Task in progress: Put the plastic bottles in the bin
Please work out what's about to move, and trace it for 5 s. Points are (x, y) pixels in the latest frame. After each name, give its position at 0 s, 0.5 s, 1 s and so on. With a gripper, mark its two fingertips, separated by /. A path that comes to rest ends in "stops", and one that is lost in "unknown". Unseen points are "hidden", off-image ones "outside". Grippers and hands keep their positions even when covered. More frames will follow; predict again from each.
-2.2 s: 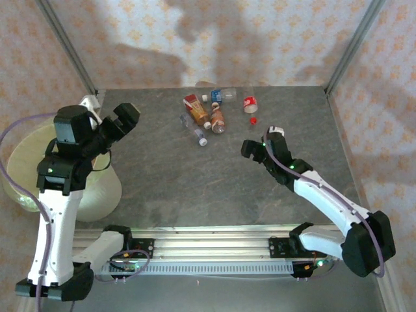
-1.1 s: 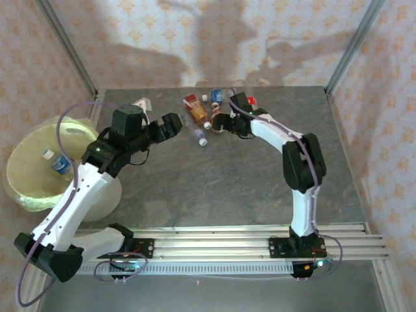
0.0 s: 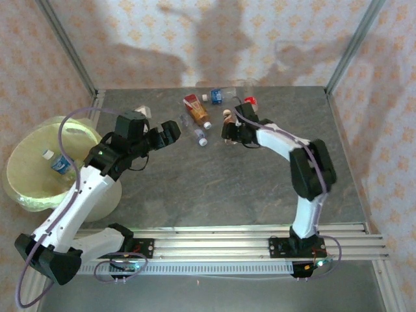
brown coffee bottle: (229, 127) (238, 138) (227, 138) (218, 137) (209, 136) (191, 134) (160, 130) (128, 127) (109, 125) hidden hidden
left gripper: (178, 125)/(159, 123) (185, 130)/(166, 127) (203, 131)/(185, 123) (207, 131)/(191, 124) (210, 132)/(197, 125) (200, 129)/(187, 123) (167, 120)/(153, 117) (135, 112)/(119, 111) (101, 116)/(89, 114) (64, 139)/(68, 132) (27, 162)/(46, 149)
right gripper: (224, 133)/(235, 130) (233, 151)/(245, 146) (222, 151)/(236, 144) (214, 152)/(228, 144) (206, 153)/(220, 144) (204, 152)/(220, 143) (212, 149)/(231, 142) (220, 147)/(243, 142) (225, 144)/(250, 140) (224, 142)/(250, 139) (223, 140)/(250, 137)

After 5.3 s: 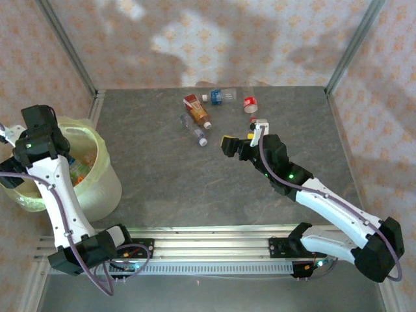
clear bottle with pale purple label: (193, 129) (193, 129) (193, 129) (193, 129) (193, 129) (193, 129) (191, 131) (185, 124) (175, 113) (148, 101) (96, 101)
left gripper: (5, 175)/(32, 159) (89, 142)/(95, 133) (173, 108)/(157, 107) (195, 110)/(175, 111) (200, 120)/(181, 123) (198, 123)/(182, 127) (195, 126)/(183, 130) (190, 118)/(178, 121) (181, 107)/(168, 109) (157, 94)/(140, 99) (108, 92)/(90, 101)
right gripper: (223, 138)/(250, 136) (234, 140)/(259, 140) (245, 141)/(269, 144) (249, 145)/(272, 147) (252, 148)/(274, 150) (252, 150)/(275, 152) (253, 151)/(276, 153) (246, 152)/(271, 152) (239, 153)/(265, 151) (232, 154)/(257, 148) (228, 155)/(252, 150)

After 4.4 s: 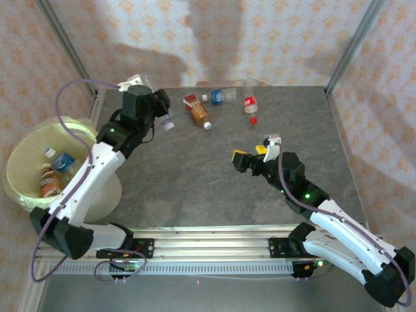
clear bottle with pale purple label: (157, 102) (108, 100) (57, 116) (31, 141) (27, 156) hidden hidden hidden hidden (59, 175) (59, 175)
left gripper: (164, 95)/(149, 99) (119, 92)/(101, 100) (58, 114)/(56, 114) (17, 152)/(36, 137) (16, 168)/(32, 151) (12, 170)/(55, 145) (78, 122)/(39, 131) (115, 101)/(86, 106) (167, 97)/(144, 97) (212, 100)/(193, 101) (207, 106)/(189, 109)
right gripper: (233, 153)/(258, 148) (229, 155)/(253, 149) (225, 155)/(249, 149) (222, 153)/(246, 148) (222, 153)/(246, 148) (221, 155)/(244, 149) (221, 154)/(245, 149) (225, 151)/(249, 148) (236, 147)/(261, 146) (243, 150)/(266, 151) (249, 153)/(272, 155)

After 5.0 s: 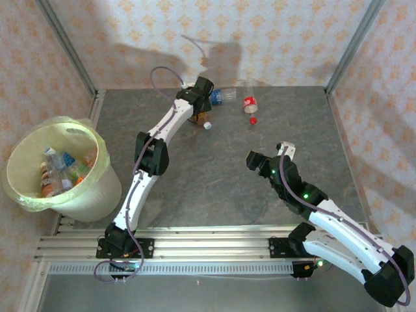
red and gold tea bottle: (197, 111) (195, 108) (191, 110) (187, 115) (182, 120) (142, 104) (79, 109) (43, 134) hidden hidden (77, 157)
left gripper: (207, 106)/(189, 109) (204, 108)/(188, 109) (199, 113)/(185, 112) (195, 118)/(180, 117) (190, 124)/(175, 123) (154, 109)/(137, 111) (94, 113)/(73, 122) (58, 134)/(37, 149) (77, 146)/(47, 159) (100, 139)/(66, 148) (118, 127)/(90, 131)
right gripper: (249, 153)/(272, 155) (250, 155)/(273, 157) (247, 157)/(270, 157) (241, 157)/(264, 157) (234, 158)/(259, 156) (230, 157)/(254, 154) (226, 154)/(251, 150) (225, 154)/(250, 149) (226, 154)/(250, 150) (226, 154)/(251, 150) (237, 146)/(260, 143)

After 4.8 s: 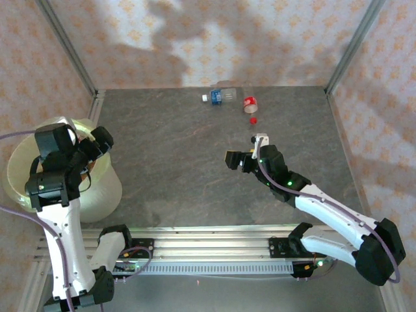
cola bottle with red cap: (250, 102) (250, 102) (250, 102) (250, 102) (248, 101) (248, 102) (252, 110) (235, 126) (211, 135) (202, 138) (190, 136)
left gripper: (107, 131)/(77, 136) (134, 122)/(110, 122) (163, 118)/(141, 116) (172, 115)/(150, 114) (170, 115)/(149, 114) (171, 116)/(150, 115) (176, 119)/(156, 116) (194, 120)/(174, 116) (206, 119)/(187, 114) (203, 118)/(189, 115) (191, 114)/(178, 115)
right gripper: (226, 153)/(251, 150) (253, 136)/(274, 133) (252, 119)/(269, 115) (245, 109)/(260, 105) (241, 105)/(255, 102) (242, 106)/(254, 104) (246, 116)/(258, 113) (231, 136)/(244, 130) (211, 148)/(225, 139) (202, 152)/(216, 142) (199, 151)/(214, 139)

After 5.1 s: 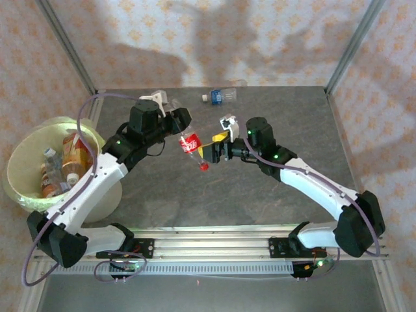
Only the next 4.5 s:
cola bottle with red cap: (187, 135) (144, 131) (79, 130) (49, 137) (26, 140) hidden hidden hidden hidden (56, 160)
left gripper: (188, 112)/(175, 114) (144, 111)/(128, 114) (75, 105)/(55, 116) (39, 120)/(35, 122) (8, 144)/(29, 128) (27, 148)/(55, 133) (12, 139)/(66, 121) (24, 143)/(75, 130) (26, 137)/(74, 123) (103, 100)/(103, 97)
right gripper: (199, 150)/(214, 138) (221, 134)/(243, 131) (226, 137)/(245, 133) (224, 137)/(244, 133) (223, 136)/(242, 132) (222, 138)/(240, 133) (220, 139)/(239, 134) (218, 137)/(236, 132) (218, 137)/(236, 132) (228, 136)/(248, 132)

